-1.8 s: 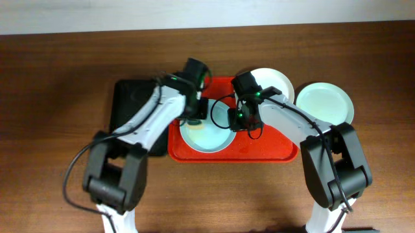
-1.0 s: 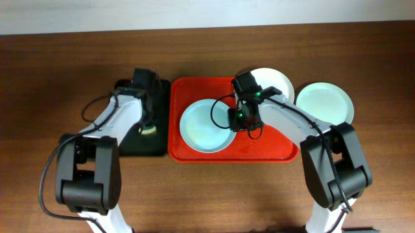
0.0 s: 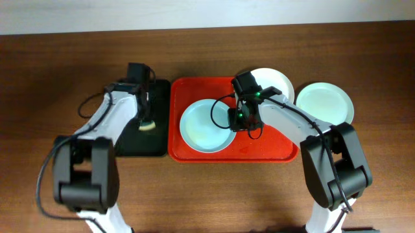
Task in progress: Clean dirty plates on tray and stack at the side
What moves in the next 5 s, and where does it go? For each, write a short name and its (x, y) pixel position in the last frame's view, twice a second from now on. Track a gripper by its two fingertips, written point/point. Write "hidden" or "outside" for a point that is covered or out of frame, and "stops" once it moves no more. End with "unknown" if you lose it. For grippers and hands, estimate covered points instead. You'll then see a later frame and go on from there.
yellow and green sponge: (147, 126) (144, 120) (140, 107) (145, 110) (154, 106) (187, 122) (187, 126) (190, 128) (197, 131) (193, 122) (145, 112)
robot's left gripper: (145, 116)/(145, 116) (142, 111)/(142, 111) (136, 96)/(136, 96) (146, 98)/(146, 98) (150, 103)/(150, 103) (196, 115)/(196, 115) (187, 118)/(187, 118) (191, 111)/(191, 111) (199, 123)/(199, 123) (193, 111)/(193, 111) (142, 101)/(142, 101)

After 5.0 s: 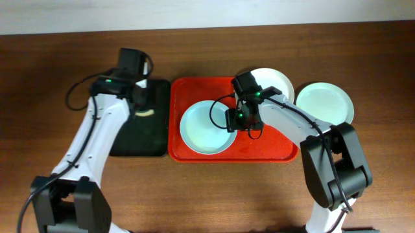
light blue plate: (208, 127) (209, 127) (208, 126) (198, 117) (172, 92) (156, 75) (141, 57) (126, 34) (123, 29) (144, 44) (199, 50)
yellow and green sponge: (145, 112) (132, 125) (126, 133) (127, 134) (127, 134) (127, 134) (128, 134) (128, 134) (128, 134) (132, 133) (140, 131)
robot's left gripper: (142, 101)/(142, 101) (131, 117)/(131, 117) (123, 125)/(123, 125) (123, 126)/(123, 126) (124, 126)/(124, 126) (124, 126)/(124, 126) (124, 125)/(124, 125) (125, 125)/(125, 125) (125, 125)/(125, 125) (129, 123)/(129, 123) (138, 121)/(138, 121)
robot's right gripper: (229, 127)/(245, 126) (234, 130)/(243, 130) (238, 129)/(238, 129) (231, 116)/(231, 116) (206, 90)/(206, 90) (185, 79)/(185, 79) (175, 56)/(175, 56) (158, 30)/(158, 30) (153, 27)/(153, 27) (175, 41)/(175, 41) (210, 51)/(210, 51)

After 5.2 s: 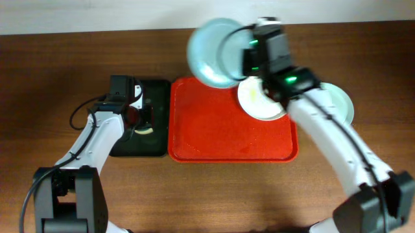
light blue plate: (220, 52) (337, 87) (338, 115) (333, 113) stops
robot's right gripper: (259, 53)/(259, 53) (370, 103)/(370, 103) (363, 122)/(371, 130) (322, 106)/(345, 121) (294, 107)/(321, 118) (293, 107)/(320, 118) (293, 107)/(320, 118) (299, 100)/(310, 103) (292, 82)/(301, 83) (291, 89)/(291, 89) (287, 83)/(287, 83)

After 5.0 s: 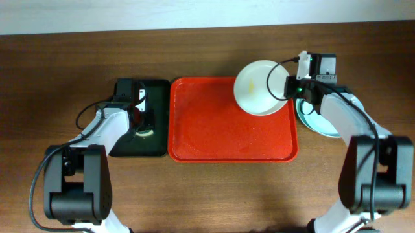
white plate: (263, 87) (244, 110) (238, 119) (232, 128) (230, 131) stops
yellow and green sponge: (145, 132) (145, 132) (145, 132) (145, 132) (145, 132) (145, 132) (141, 121) (143, 124) (143, 125) (144, 127) (144, 128)
robot's left gripper: (145, 123)/(145, 123) (145, 123)/(145, 123) (145, 123)/(145, 123) (145, 123)/(145, 123) (145, 123)/(145, 123) (145, 123)/(145, 123) (139, 111)/(139, 111) (141, 114)/(141, 114) (141, 114)/(141, 114) (144, 119)/(144, 119) (144, 118)/(144, 118)
robot's right gripper: (288, 83)/(288, 83) (261, 116)/(261, 116) (258, 127)/(258, 127) (259, 135)/(260, 135) (257, 135)/(257, 136) (250, 135)/(264, 137) (247, 137)/(268, 140) (254, 137)/(261, 138) (250, 137)/(264, 139) (249, 137)/(265, 139) (254, 134)/(262, 135)

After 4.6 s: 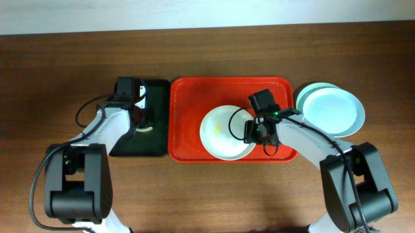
white plate: (228, 133) (228, 133) (228, 133) (229, 132) (228, 132) (227, 131) (226, 131) (225, 131) (223, 131) (221, 131) (219, 132)
yellow and green sponge: (144, 128) (144, 128) (144, 128) (144, 128) (144, 128) (130, 107) (117, 92) (116, 96) (121, 97) (125, 97) (130, 96)
robot's left gripper: (144, 119)/(144, 119) (144, 118)/(144, 118) (144, 118)/(144, 118) (144, 118)/(144, 118) (144, 118)/(144, 118) (125, 84)/(125, 84) (113, 80)/(113, 80) (117, 85)/(117, 85) (123, 87)/(123, 87) (126, 87)/(126, 87) (127, 87)/(127, 87)
robot's right gripper: (248, 137)/(266, 139) (253, 131)/(261, 132) (254, 133)/(261, 134) (256, 133)/(259, 133) (258, 133)/(258, 133) (257, 134)/(257, 134) (254, 133)/(255, 133) (254, 133)/(254, 133) (253, 134)/(253, 134) (248, 133)/(249, 133) (247, 134)/(247, 134)

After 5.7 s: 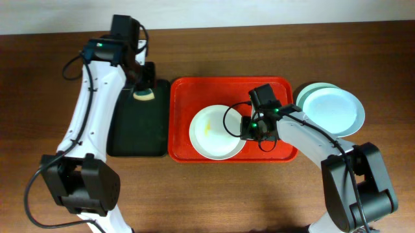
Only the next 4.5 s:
yellow and green sponge: (144, 95) (174, 102) (181, 108) (188, 114) (194, 119) (198, 125) (203, 131) (207, 138) (201, 130) (200, 135)
robot's left gripper: (144, 84)/(144, 84) (177, 93)/(177, 93) (186, 99)/(186, 99) (195, 109)/(195, 109) (197, 109)/(197, 109) (201, 123)/(201, 123) (207, 127)/(207, 127) (211, 130)/(211, 130) (204, 120)/(204, 120) (203, 125)/(203, 125)

